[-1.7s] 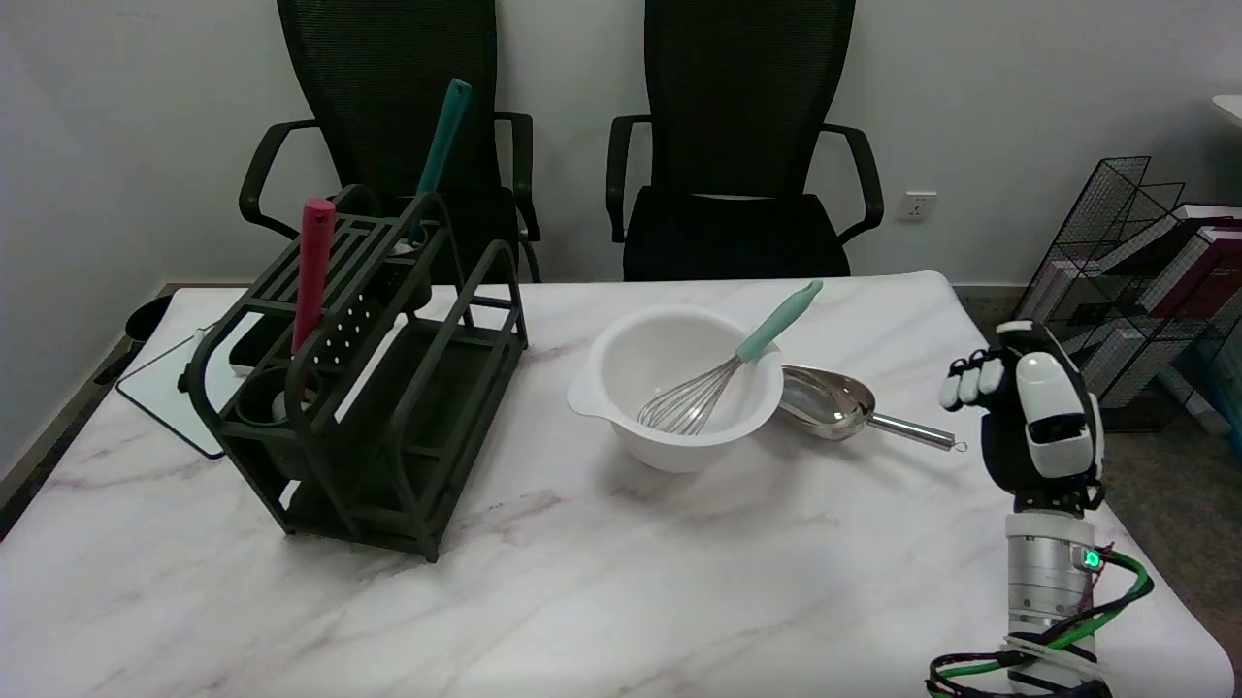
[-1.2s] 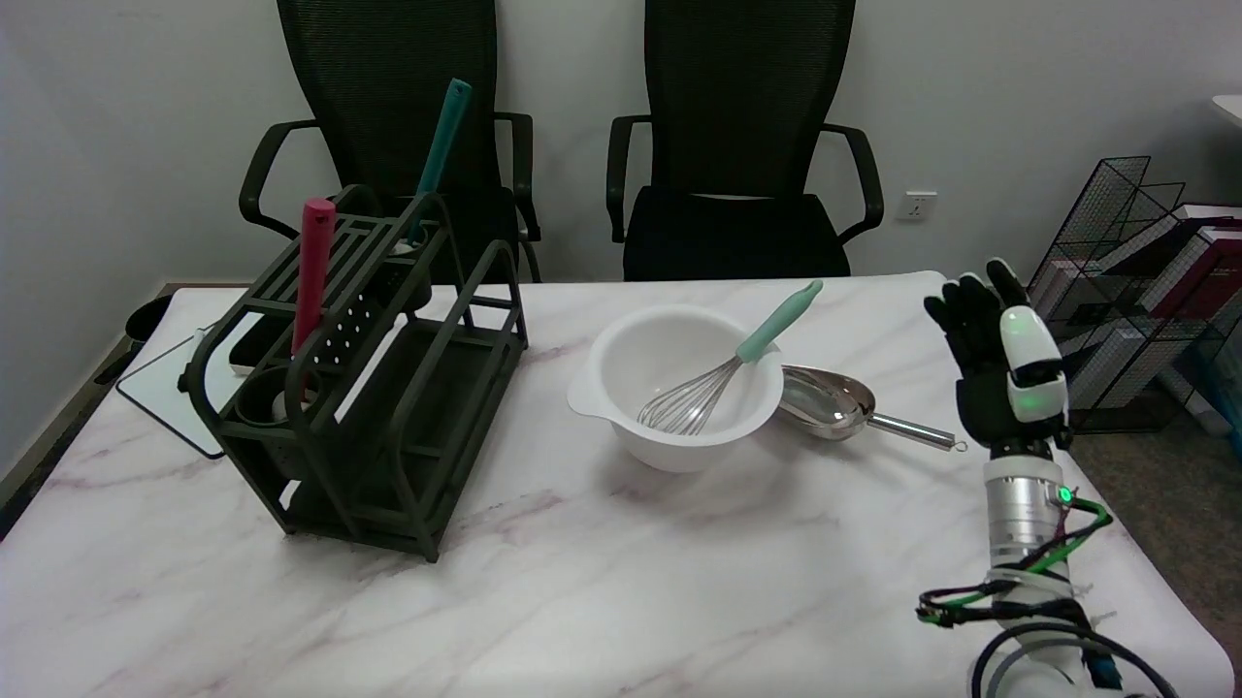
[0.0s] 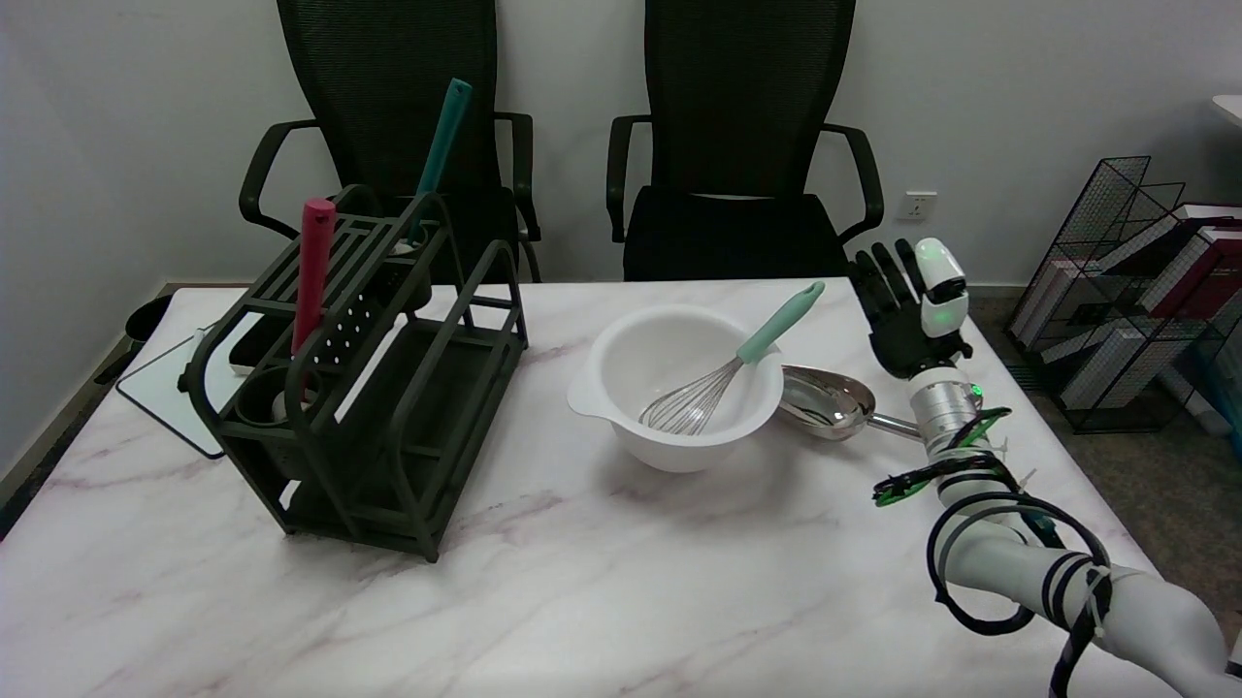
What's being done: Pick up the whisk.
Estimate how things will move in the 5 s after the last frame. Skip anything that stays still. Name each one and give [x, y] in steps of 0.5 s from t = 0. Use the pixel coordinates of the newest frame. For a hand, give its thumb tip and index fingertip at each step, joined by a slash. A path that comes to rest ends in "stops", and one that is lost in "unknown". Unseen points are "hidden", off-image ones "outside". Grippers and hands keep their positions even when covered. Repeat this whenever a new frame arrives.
whisk with mint-green handle: [734, 361] [734, 361] [734, 361] [734, 361] [732, 360] [728, 358] [724, 356] [723, 360] [728, 386] [728, 409] [726, 411]
five-fingered robot hand: [926, 242]/[900, 242] [893, 245]/[865, 248] [864, 246]/[832, 251] [849, 246]/[817, 245] [838, 245]/[807, 243] [825, 242]/[793, 235] [809, 237]/[777, 222] [801, 235]/[768, 216] [792, 235]/[761, 214] stops

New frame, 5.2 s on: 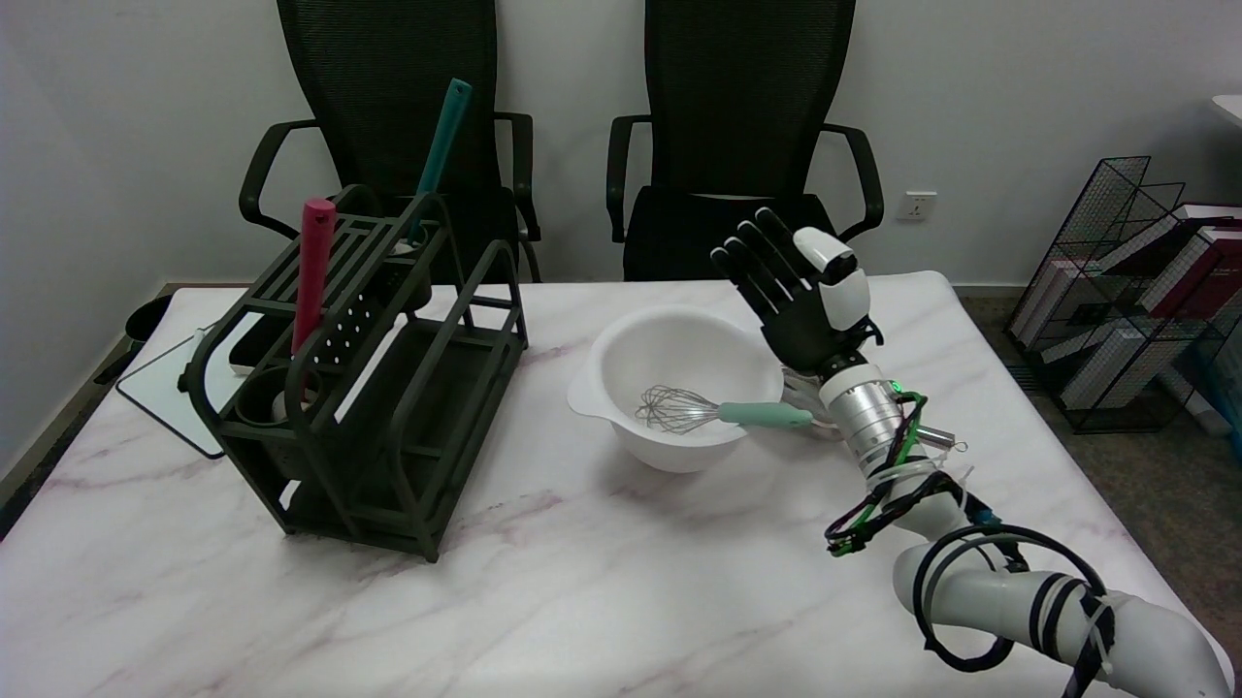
five-fingered robot hand: [800, 233]/[761, 211] [856, 221]/[823, 193] [912, 209]/[885, 174] [949, 214]/[938, 171] [908, 284]/[950, 231] [846, 355]/[945, 287] [780, 401]/[906, 322] [755, 423]/[887, 345] [771, 422]/[897, 364] [776, 419]/[897, 370] [751, 399]/[858, 351]

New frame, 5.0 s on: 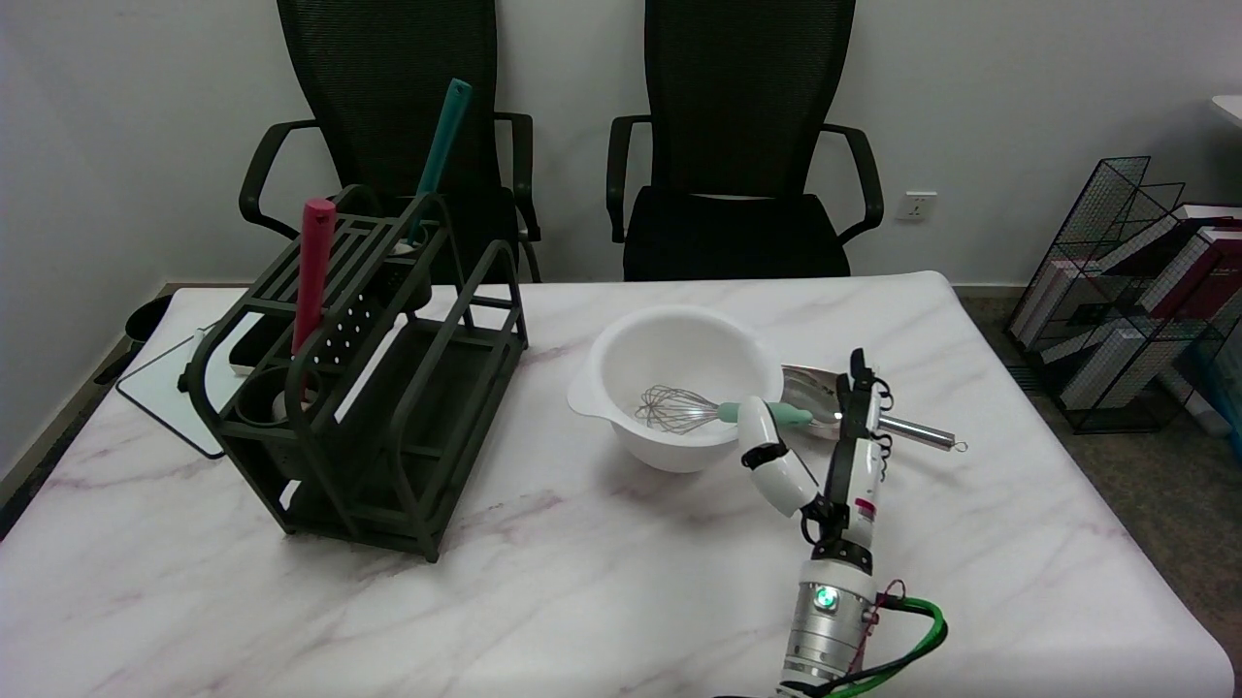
whisk with mint-green handle: [726, 411] [726, 411] [720, 404] [717, 394] [719, 386] [721, 384] [719, 379] [713, 375] [712, 387] [711, 402] [707, 413]
five-fingered robot hand: [751, 399]/[858, 351] [736, 384]/[834, 335] [725, 367]/[816, 320] [717, 349]/[803, 301] [722, 332]/[804, 284] [732, 317]/[816, 267] [732, 311]/[805, 268] [727, 309]/[786, 271] [734, 309]/[739, 298] [744, 309]/[705, 320] [747, 310]/[717, 301]

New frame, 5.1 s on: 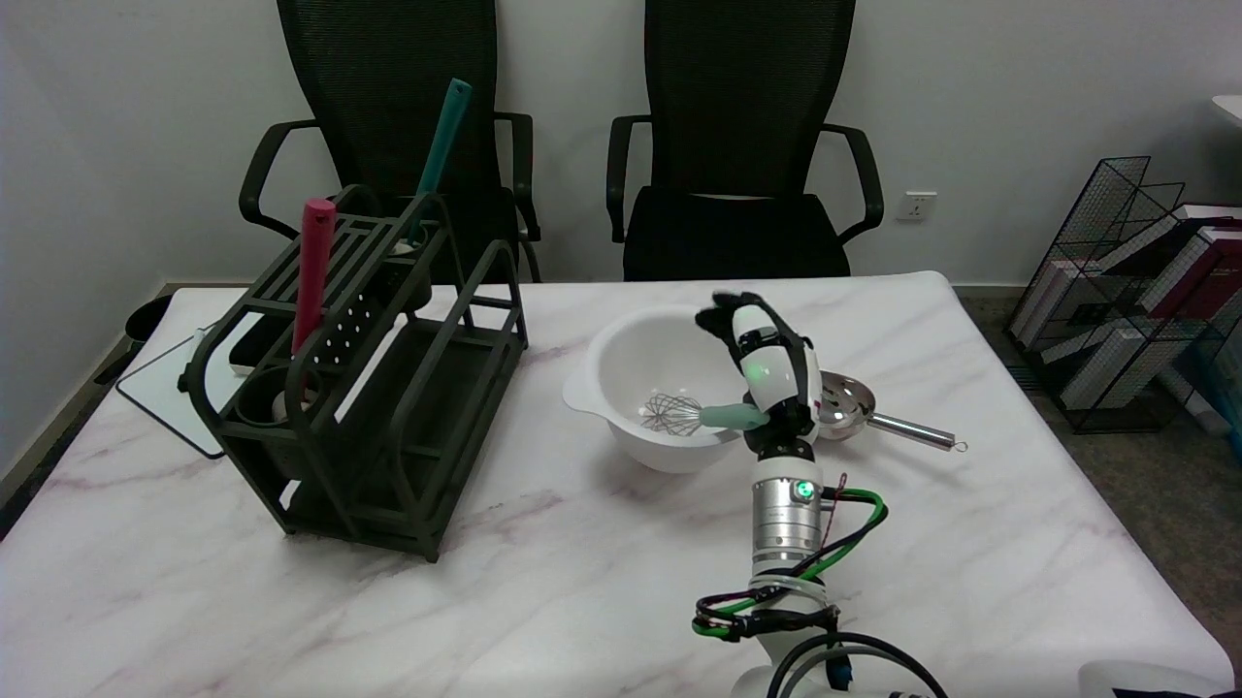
five-fingered robot hand: [747, 310]/[720, 297] [741, 308]/[778, 271] [763, 301]/[803, 264] [817, 281]/[860, 237] [898, 282]/[950, 239] [925, 288]/[996, 239] [839, 331]/[944, 249] [747, 392]/[871, 273] [717, 404]/[838, 282] [687, 416]/[804, 291] [663, 412]/[775, 293]

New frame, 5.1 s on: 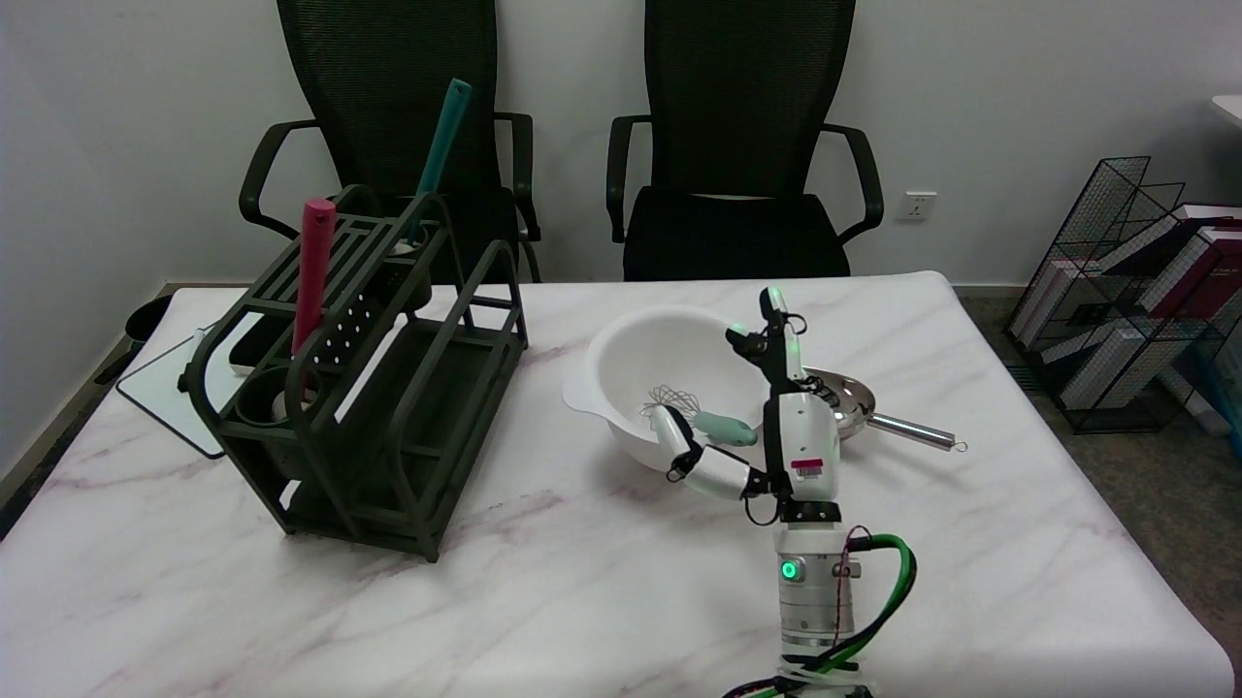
whisk with mint-green handle: [699, 421] [699, 421] [701, 417] [703, 407] [706, 397] [708, 388] [720, 386] [732, 384] [739, 396] stops
five-fingered robot hand: [660, 407]/[770, 291] [658, 399]/[761, 291] [670, 376]/[769, 273] [671, 350]/[766, 254] [672, 324]/[763, 235] [673, 299]/[761, 215] [709, 275]/[796, 204] [745, 252]/[831, 192] [784, 254]/[866, 205] [840, 261]/[934, 218] [890, 301]/[1002, 265]

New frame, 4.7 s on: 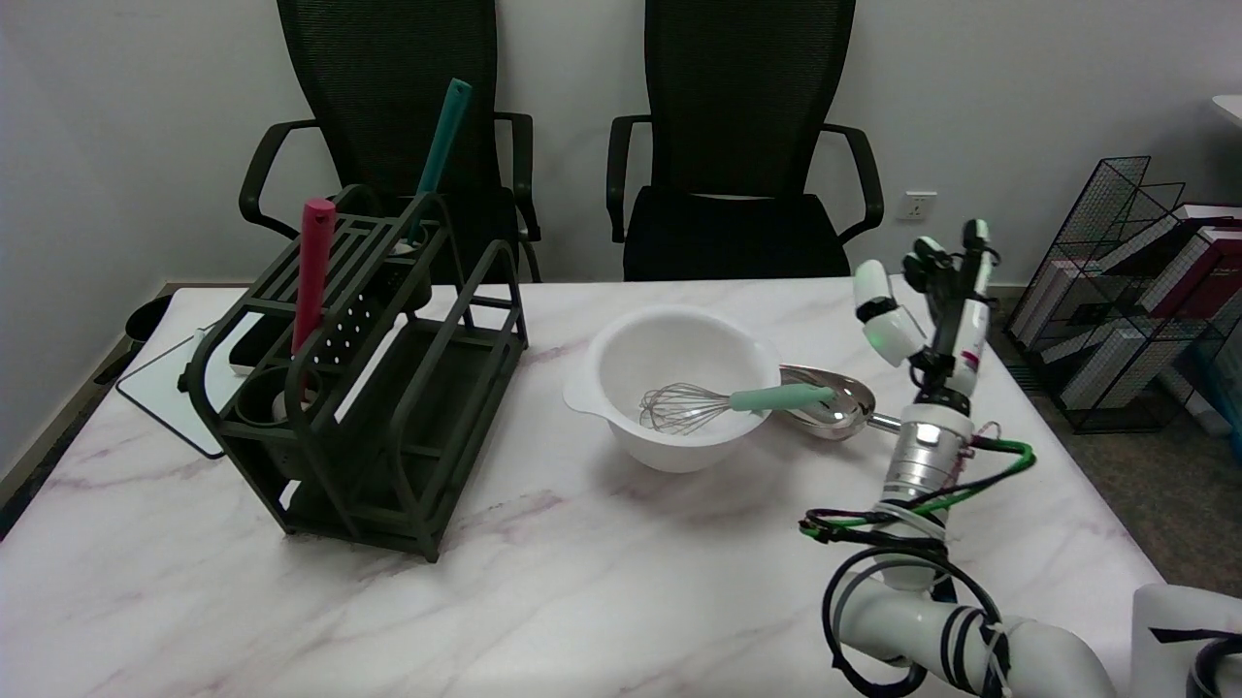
five-fingered robot hand: [869, 264]/[974, 223] [904, 326]/[1021, 293] [876, 363]/[967, 340] [852, 388]/[918, 375] [844, 362]/[889, 352] [878, 358]/[883, 359] [851, 355]/[851, 355] [807, 346]/[825, 335] [790, 337]/[827, 318] [788, 327]/[830, 308] [785, 317]/[825, 297]

